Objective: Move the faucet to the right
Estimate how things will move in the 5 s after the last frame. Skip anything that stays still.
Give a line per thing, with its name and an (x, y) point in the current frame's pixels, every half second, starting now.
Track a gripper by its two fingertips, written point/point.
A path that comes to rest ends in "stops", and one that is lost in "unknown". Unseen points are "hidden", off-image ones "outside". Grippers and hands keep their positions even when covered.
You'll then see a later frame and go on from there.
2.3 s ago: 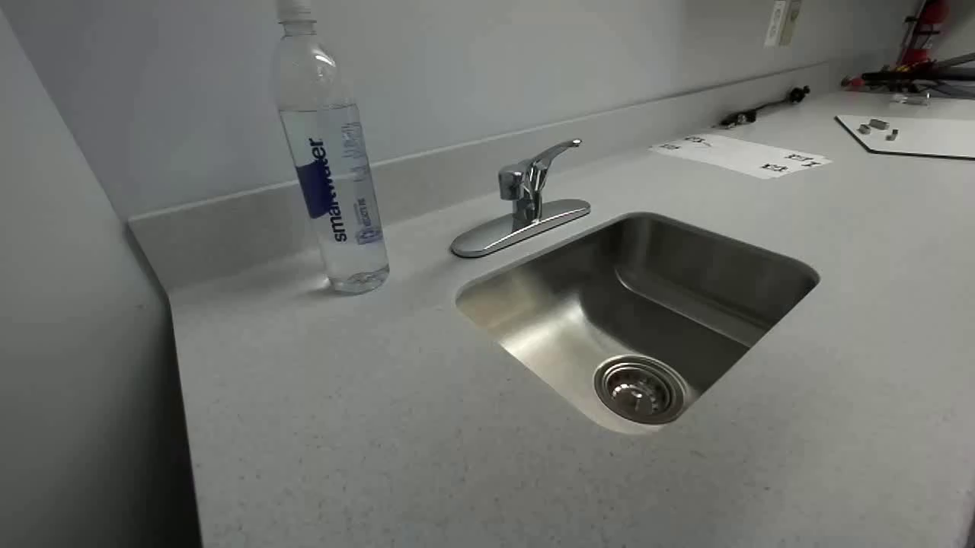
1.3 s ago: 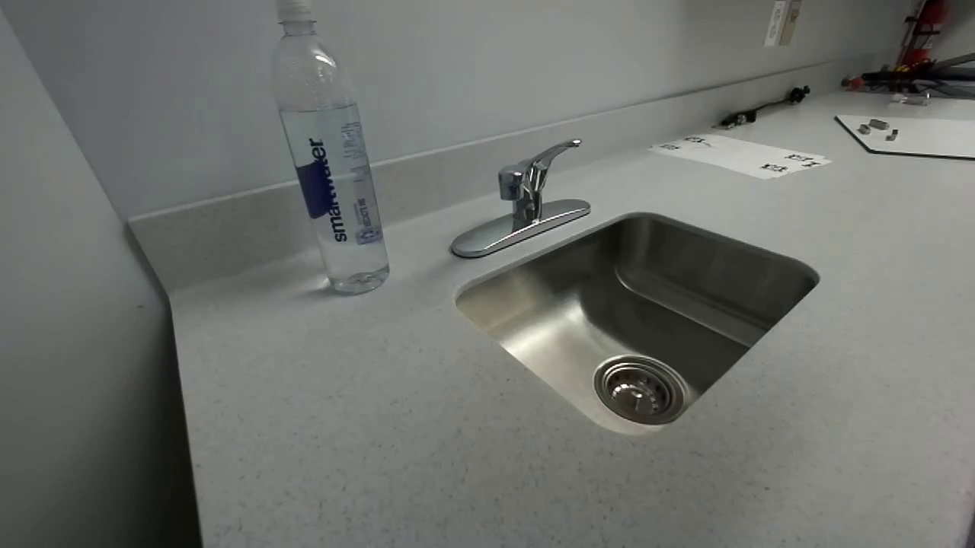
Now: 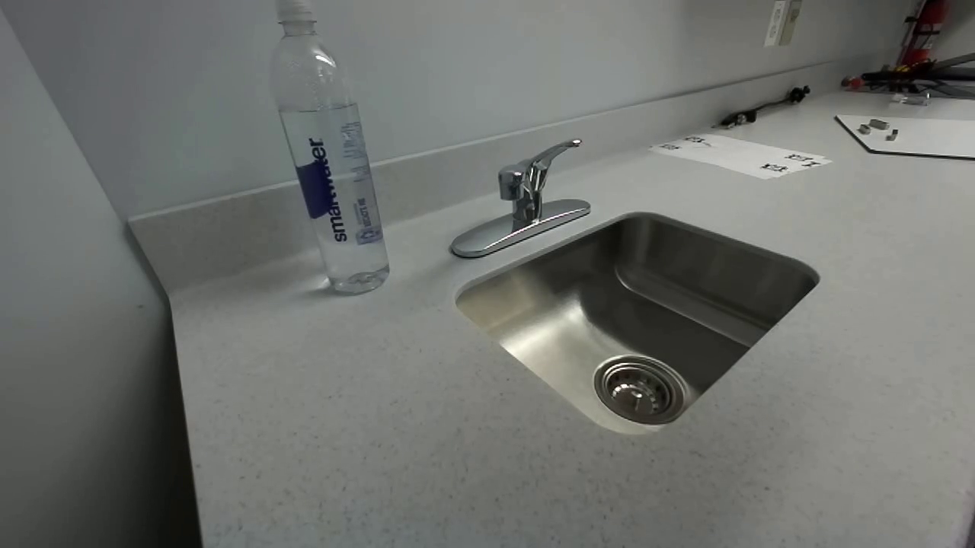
gripper: outside outside outside (921, 56)/(859, 63) (783, 57)/(713, 47) (771, 56)/(700, 45) (770, 62)/(700, 54) (716, 80)/(655, 81) (605, 85)/(573, 84) (569, 81)/(541, 80) (570, 91)/(543, 92)

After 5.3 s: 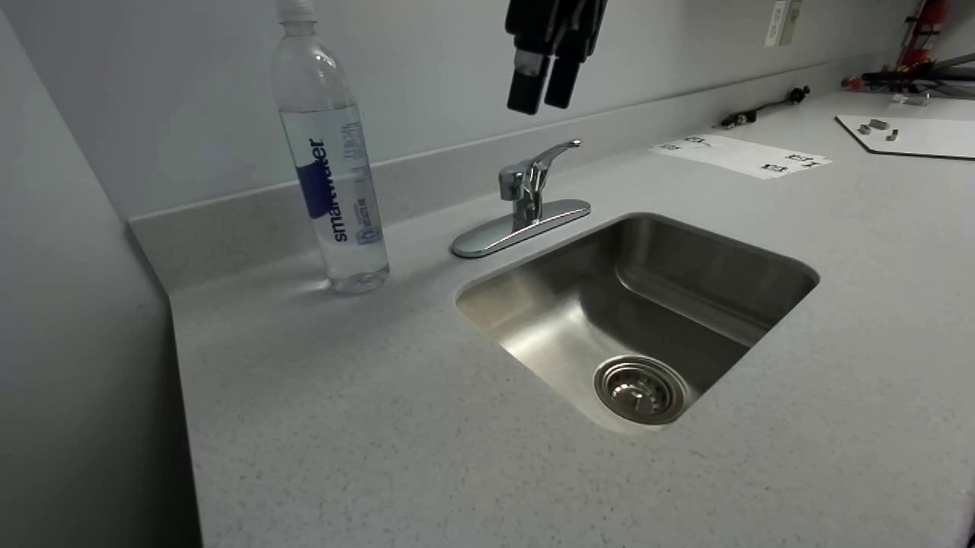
chrome faucet spout: (515, 183) (515, 183) (515, 183) (515, 183) (515, 183) (523, 183) (537, 182) (562, 177) (588, 173) (605, 167) (612, 164)
gripper: (555, 105)/(524, 110) (522, 133)/(486, 146) (501, 142)/(459, 159) (493, 156)/(447, 177) (483, 170)/(435, 193) (486, 187)/(440, 215) (510, 192)/(472, 226) (541, 196)/(510, 232) (562, 194)/(533, 231) (581, 191)/(549, 227) (588, 190)/(551, 224)

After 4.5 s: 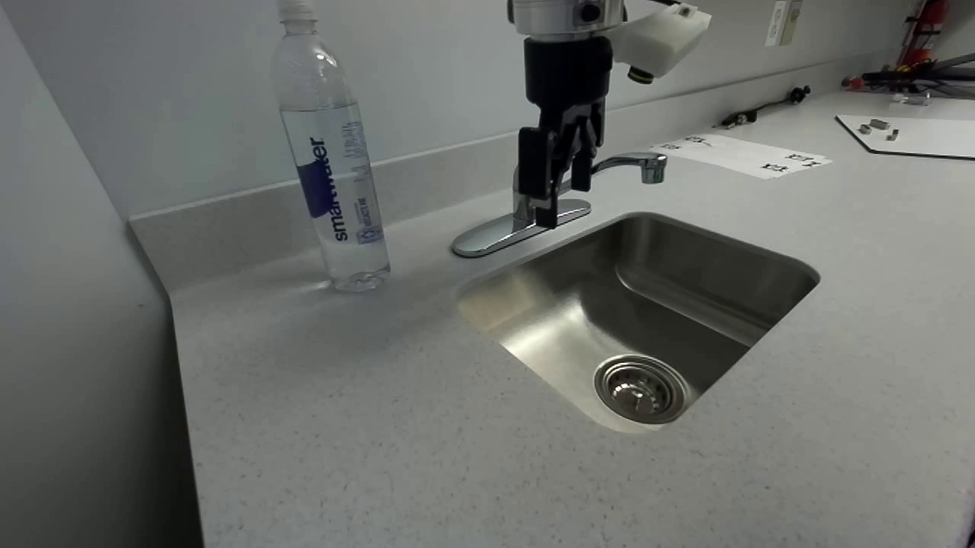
gripper: (580, 192)/(548, 227) (588, 190)/(551, 224) (594, 192)/(556, 226) (598, 196)/(561, 230) (602, 190)/(573, 226) (609, 154)/(585, 187) (617, 154)/(600, 185) (614, 160)/(600, 192) (629, 170)/(617, 203) (633, 171)/(619, 204) (647, 170)/(624, 202)

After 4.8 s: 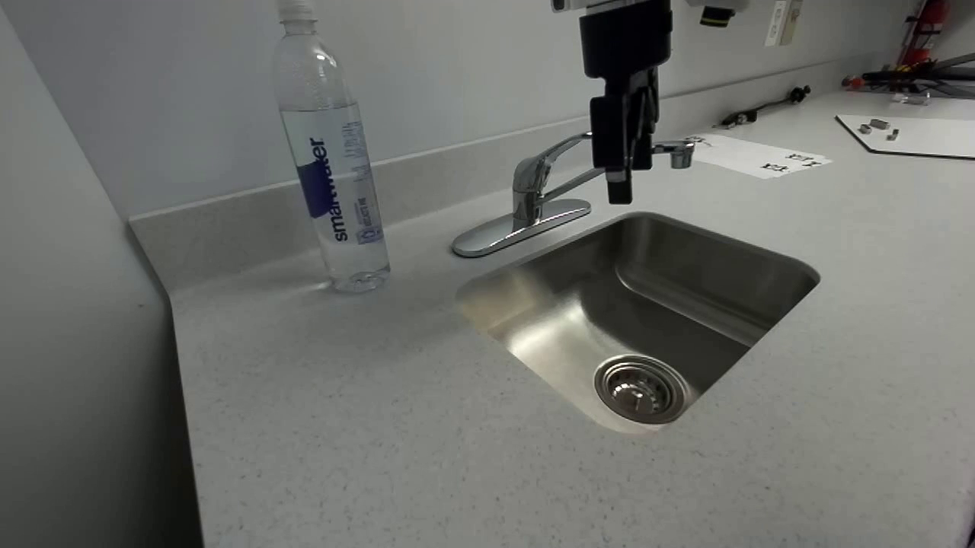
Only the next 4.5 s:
gripper: (642, 170)/(623, 202) (649, 167)/(619, 199) (649, 162)/(611, 193) (646, 158)/(602, 187) (643, 156)/(596, 186) (615, 151)/(574, 178) (597, 120)/(560, 144) (584, 88)/(546, 103) (571, 50)/(532, 54) (590, 41)/(559, 43)

